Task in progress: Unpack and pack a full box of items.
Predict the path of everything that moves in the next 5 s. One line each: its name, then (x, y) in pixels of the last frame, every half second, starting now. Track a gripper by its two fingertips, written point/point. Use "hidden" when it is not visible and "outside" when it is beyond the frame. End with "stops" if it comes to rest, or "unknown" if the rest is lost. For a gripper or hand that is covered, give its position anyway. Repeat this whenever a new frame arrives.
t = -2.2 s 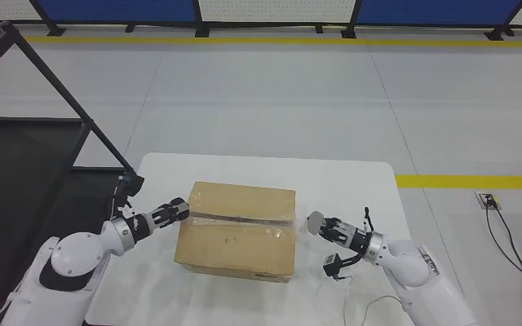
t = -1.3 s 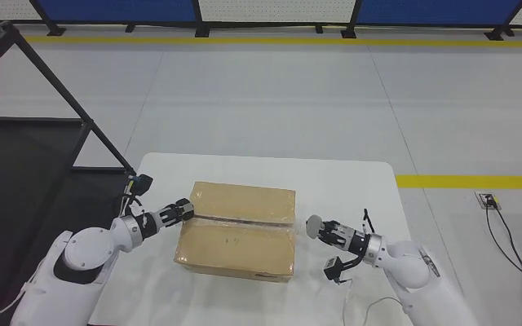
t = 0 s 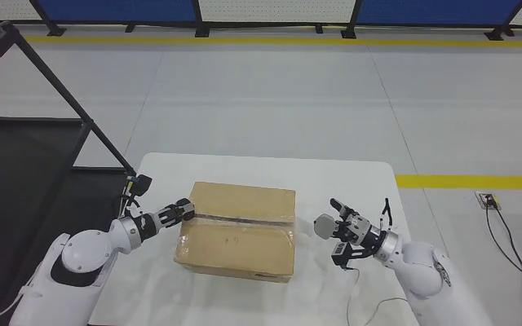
robot's left gripper: (195, 204)/(195, 204) (196, 204)/(196, 204) (195, 204)/(195, 204) (196, 205)/(196, 205) (197, 206)/(197, 206) (197, 205)/(197, 205) (198, 203)/(199, 203) (198, 202)/(198, 201) (175, 200)/(175, 200) (160, 206)/(160, 206) (146, 215)/(146, 215)
robot's right gripper: (333, 200)/(315, 224) (326, 180)/(298, 228) (319, 181)/(295, 232) (276, 189)/(279, 237) (268, 195)/(276, 241) (250, 199)/(265, 227) (256, 216)/(256, 216) (257, 224)/(257, 225) (247, 220)/(248, 220) (231, 218)/(232, 218) (213, 217)/(213, 217)

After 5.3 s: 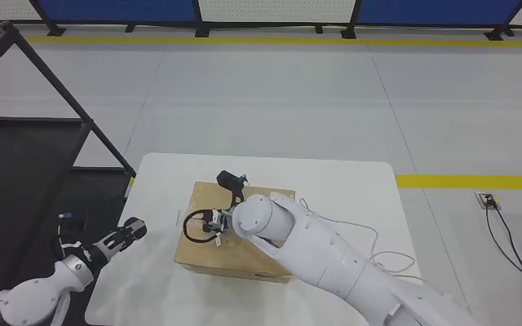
brown cardboard box: (237, 231) (237, 231) (237, 231) (237, 231) (237, 231) (237, 231) (238, 231) (239, 230) (241, 228) (244, 227) (245, 226)
robot's left gripper: (144, 220)/(144, 220) (153, 216)/(153, 216) (165, 214)/(165, 213) (170, 213)/(170, 213) (177, 213)/(177, 213) (181, 209)/(181, 209) (184, 207)/(185, 207) (185, 210)/(185, 210) (188, 213)/(188, 212) (179, 208)/(179, 208) (170, 207)/(170, 207)
robot's right gripper: (202, 220)/(203, 220) (210, 224)/(210, 224) (243, 224)/(244, 224) (274, 222)/(275, 222) (296, 226)/(296, 226) (298, 227)/(298, 228) (296, 226)/(296, 226) (295, 226)/(295, 226) (300, 210)/(300, 210) (310, 203)/(311, 204) (293, 203)/(293, 203)

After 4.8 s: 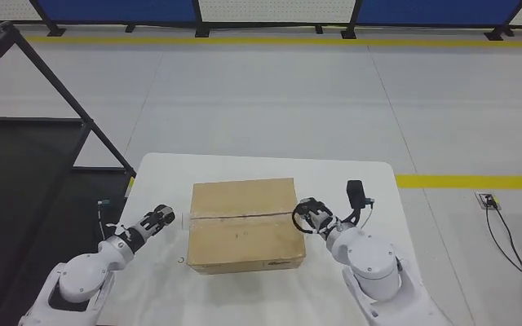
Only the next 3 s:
robot's left gripper: (172, 207)/(172, 207) (163, 208)/(163, 207) (151, 211)/(151, 211) (142, 216)/(142, 216) (148, 216)/(148, 216) (153, 215)/(153, 215) (151, 212)/(151, 212)
robot's right gripper: (302, 199)/(302, 199) (280, 204)/(280, 204) (245, 207)/(246, 208) (211, 220)/(212, 220) (210, 223)/(210, 223) (258, 216)/(259, 216) (295, 211)/(295, 211)

